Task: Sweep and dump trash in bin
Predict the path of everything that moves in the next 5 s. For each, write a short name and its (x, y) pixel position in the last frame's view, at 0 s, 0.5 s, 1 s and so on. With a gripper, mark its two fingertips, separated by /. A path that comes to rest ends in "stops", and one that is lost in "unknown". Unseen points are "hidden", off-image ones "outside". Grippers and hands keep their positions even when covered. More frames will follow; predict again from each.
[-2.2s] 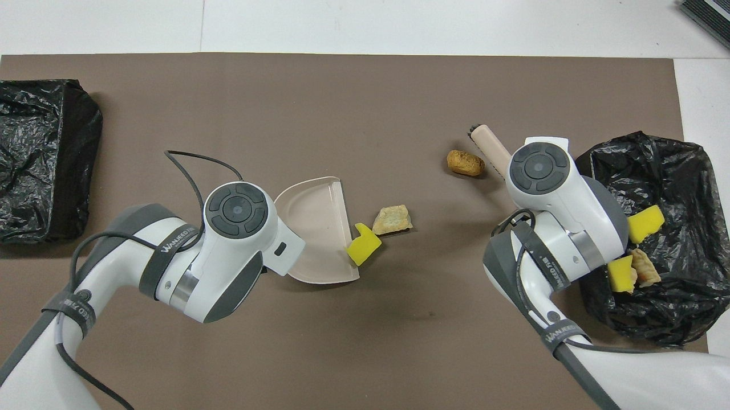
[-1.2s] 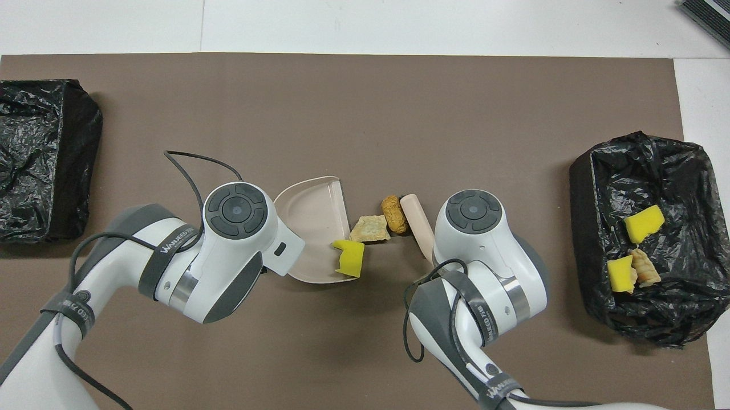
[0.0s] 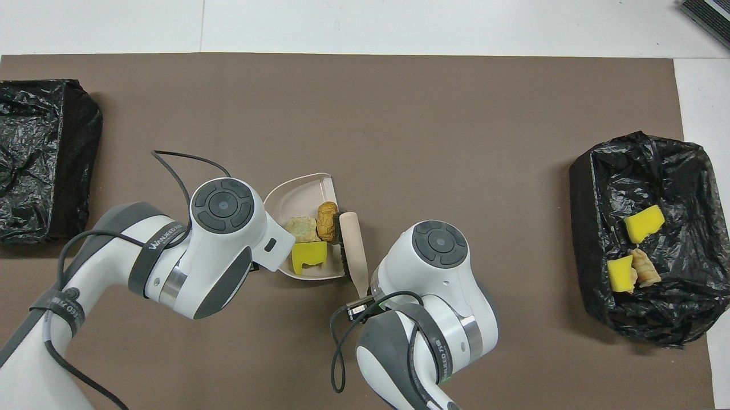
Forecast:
beige dustpan: (289, 230) (287, 229) (285, 228) (268, 216) (194, 184) (84, 162) (15, 151) (0, 151) (0, 154) hidden hidden
beige hand brush: (362, 284) (410, 265) (456, 247) (475, 253) (397, 318) (361, 349) (358, 342) (360, 330) (362, 323) stops
brown nugget: (327, 221) (327, 220) (326, 219) (312, 207) (239, 172) (130, 148) (31, 137) hidden hidden hidden (37, 151)
pale croissant piece: (300, 229) (299, 228) (298, 227) (280, 214) (207, 183) (99, 165) hidden hidden hidden hidden (27, 184)
yellow sponge piece: (309, 255) (308, 254) (306, 252) (289, 240) (219, 210) (116, 191) (27, 179) hidden hidden hidden hidden
robot's left gripper: (249, 246)/(246, 231) (249, 246)/(246, 232) (247, 238)/(246, 224) (226, 223)/(226, 208) (158, 201)/(155, 185) (39, 190)/(32, 174) outside outside outside outside outside
robot's right gripper: (375, 315)/(364, 318) (405, 309)/(393, 314) (473, 279)/(460, 282) (489, 287)/(475, 288) (412, 352)/(398, 353) (360, 388)/(347, 389) (362, 379)/(349, 379) (370, 357)/(358, 358) stops

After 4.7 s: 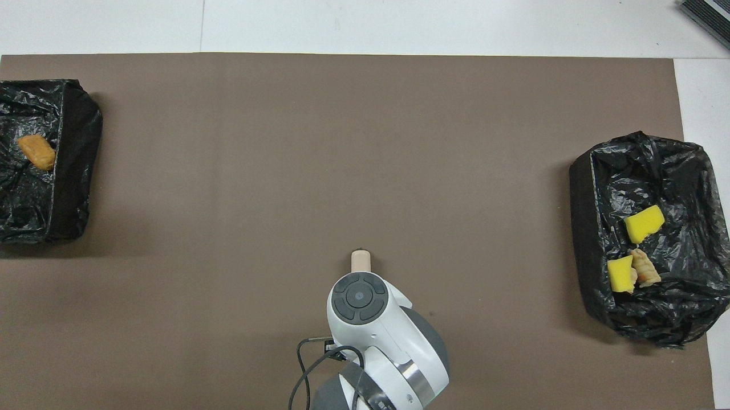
beige dustpan: hidden hidden (0, 131) (56, 138) (194, 155) (281, 167) (328, 174) (347, 186) (354, 186) stops
robot's left gripper: outside outside outside outside (149, 164)/(146, 148) (260, 204)/(249, 193) (320, 212)/(305, 208) (355, 218)/(340, 218) (362, 213)/(342, 213) (342, 187)/(297, 189) (193, 151)/(139, 146)
robot's right gripper: (369, 357)/(357, 357) (370, 357)/(356, 358) (382, 354)/(338, 356) (412, 306)/(365, 303) (488, 242)/(439, 237) (580, 193)/(527, 192) (682, 176)/(617, 180) (729, 189)/(655, 195) (722, 213)/(653, 217) (719, 219)/(650, 224) (719, 219)/(650, 224)

